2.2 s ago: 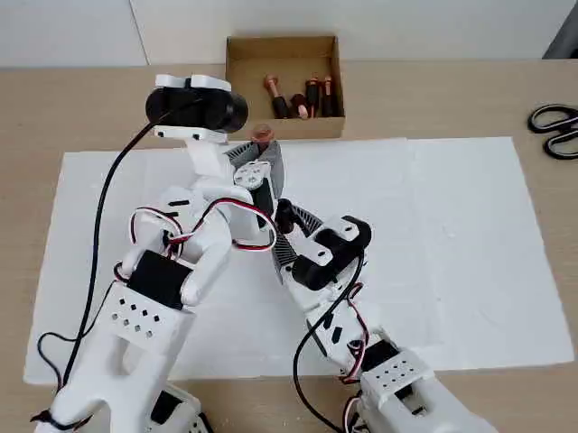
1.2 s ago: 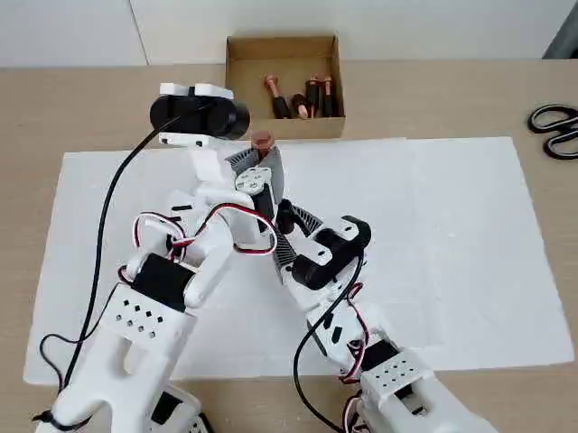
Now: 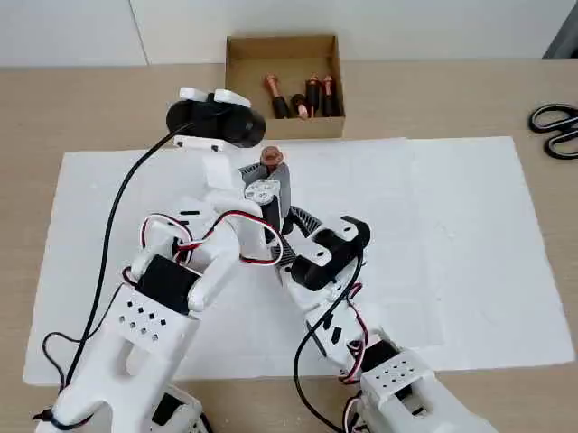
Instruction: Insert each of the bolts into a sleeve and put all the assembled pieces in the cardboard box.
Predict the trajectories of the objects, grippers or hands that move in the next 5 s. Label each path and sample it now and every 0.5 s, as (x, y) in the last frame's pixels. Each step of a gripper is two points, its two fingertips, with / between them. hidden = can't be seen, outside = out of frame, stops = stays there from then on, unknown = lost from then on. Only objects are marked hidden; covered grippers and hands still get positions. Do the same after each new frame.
copper bolt: (273, 170) (274, 176) (275, 178) (277, 185) (280, 201) (281, 206) (284, 219) (284, 218) (307, 179) hidden hidden
black sleeve: (284, 218) (284, 218) hidden hidden hidden hidden (284, 219) (284, 219) (307, 183) hidden hidden
left gripper: (265, 165)/(284, 163) (266, 170)/(284, 169) (266, 172)/(286, 172) (268, 178)/(288, 179) (270, 193)/(291, 195) (268, 193)/(292, 195) (258, 180)/(296, 185) (155, 149)/(192, 143) (112, 170)/(148, 168) (132, 178)/(169, 178) (132, 178)/(169, 178)
right gripper: (272, 217)/(291, 207) (271, 218)/(290, 208) (271, 218)/(290, 208) (271, 218)/(290, 208) (272, 218)/(292, 209) (271, 218)/(291, 209) (272, 218)/(292, 207) (272, 217)/(292, 207) (296, 184)/(316, 176) (277, 115)/(295, 108) (259, 88)/(276, 82)

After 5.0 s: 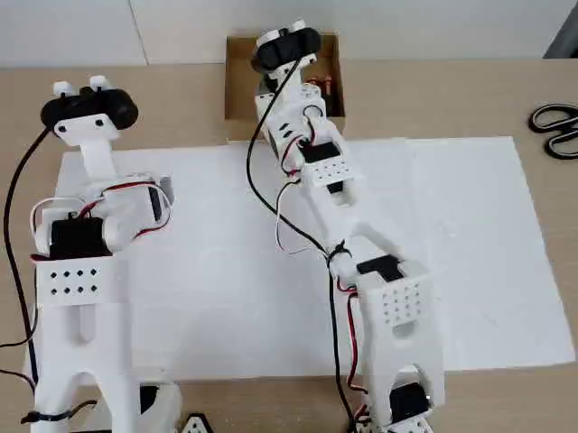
left gripper: (132, 178)/(169, 178) (133, 180)/(169, 181) (134, 183)/(170, 183) (131, 181)/(168, 182) (128, 179)/(165, 179) (125, 176)/(163, 176) (125, 186)/(161, 185) (125, 198)/(160, 197) (136, 216)/(169, 215) (142, 229)/(174, 229) (146, 237)/(177, 237)
right gripper: (259, 88)/(276, 82) (255, 97)/(273, 89) (251, 105)/(269, 97) (274, 103)/(304, 93) (303, 99)/(348, 87) (332, 95)/(393, 81) (351, 160)/(419, 146) (368, 242)/(441, 229) (357, 252)/(421, 239) (352, 261)/(413, 248) (351, 268)/(410, 256)

